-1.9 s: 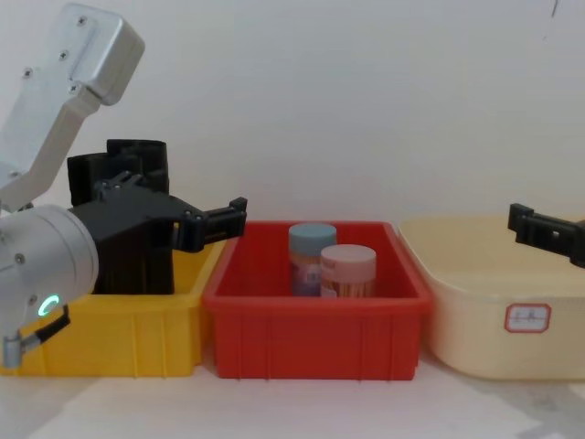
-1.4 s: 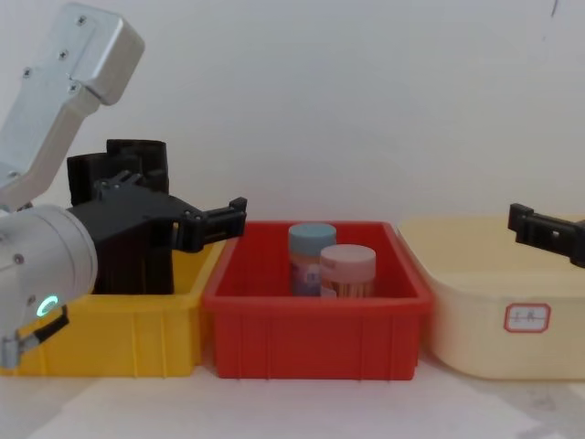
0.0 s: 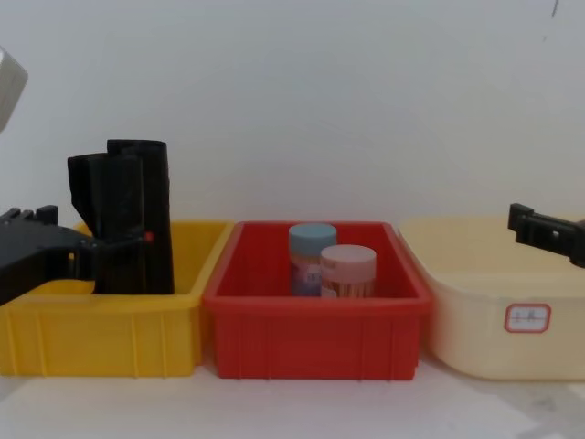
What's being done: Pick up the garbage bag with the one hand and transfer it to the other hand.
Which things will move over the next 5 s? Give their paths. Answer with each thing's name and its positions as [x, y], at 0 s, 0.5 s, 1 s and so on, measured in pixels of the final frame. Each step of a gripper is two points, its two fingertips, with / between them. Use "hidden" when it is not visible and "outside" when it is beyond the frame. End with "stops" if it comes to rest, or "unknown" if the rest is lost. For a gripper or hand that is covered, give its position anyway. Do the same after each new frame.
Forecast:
black garbage bag roll: [113, 242] [113, 242] [113, 242] [113, 242] [113, 242] [113, 242] [110, 235] [128, 205] [182, 155] [268, 128] [368, 114]
robot's left gripper: [62, 211]/[143, 234] [80, 219]/[157, 237] [84, 213]/[159, 228] [84, 204]/[158, 217] [93, 196]/[166, 209] [92, 192]/[159, 204] [99, 195]/[139, 201] [110, 161]/[148, 167] [170, 106]/[207, 115] [257, 77]/[295, 85] [362, 61]/[402, 66]

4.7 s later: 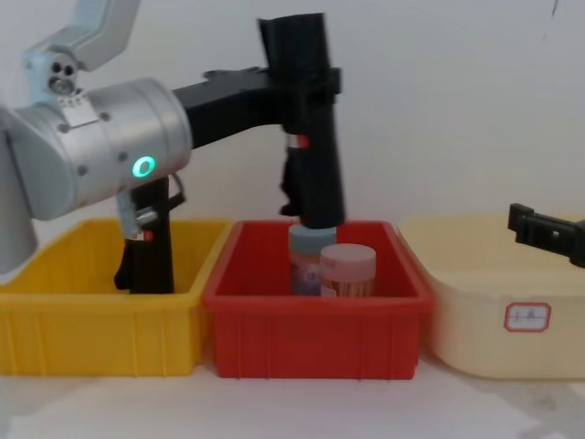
black garbage bag roll: [305, 121] [410, 110] [449, 103] [447, 101] stops
robot's left gripper: [297, 69]/[336, 76] [403, 55]/[444, 59] [441, 46]/[484, 50] stops
robot's right gripper: [512, 211]/outside [512, 211]/outside [512, 211]/outside [512, 211]/outside [485, 207]/[566, 186] [426, 190]/[501, 158] [406, 167]/[481, 133] [407, 162]/[481, 128] [397, 165]/[469, 133] [410, 174]/[478, 145] [419, 173]/[460, 154]

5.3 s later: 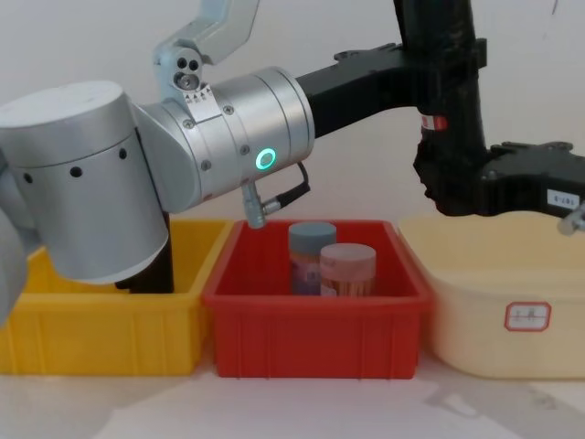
black garbage bag roll: [447, 98] [487, 96] [528, 94] [575, 139] [548, 258] [535, 284] stops
robot's left gripper: [439, 43]/[482, 48] [426, 42]/[497, 51] [419, 42]/[504, 52] [419, 41]/[504, 52] [419, 41]/[504, 52] [419, 42]/[503, 52] [386, 45]/[469, 60] [292, 37]/[372, 57] [172, 29]/[253, 52] [90, 23]/[176, 50] [65, 20]/[153, 48]
robot's right gripper: [424, 165]/[459, 150] [438, 145]/[474, 132] [492, 149]/[529, 141] [563, 185]/outside outside [583, 170]/outside [537, 157]/outside [478, 177]/[554, 153] [442, 186]/[515, 162] [376, 210]/[444, 182] [333, 231]/[398, 202]

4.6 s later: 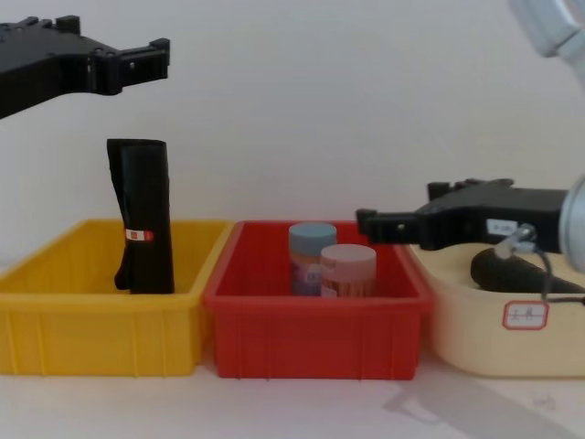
pink-lidded toothpick jar: [347, 294] [347, 294] [347, 294] [347, 294] [347, 294] [347, 294] [347, 253] [394, 166] [448, 200] [495, 256] [494, 270]
robot's left gripper: [82, 22]/[169, 49] [63, 20]/[151, 48] [57, 19]/[146, 47] stops
robot's right gripper: [363, 216]/[430, 188] [330, 231]/[395, 204] [321, 236]/[384, 212] [309, 247]/[371, 227] [305, 262]/[365, 240] [312, 268]/[356, 247] [313, 226]/[355, 209] [352, 127]/[397, 115] [429, 145]/[474, 132] [449, 228]/[502, 209] [447, 225]/[514, 200]

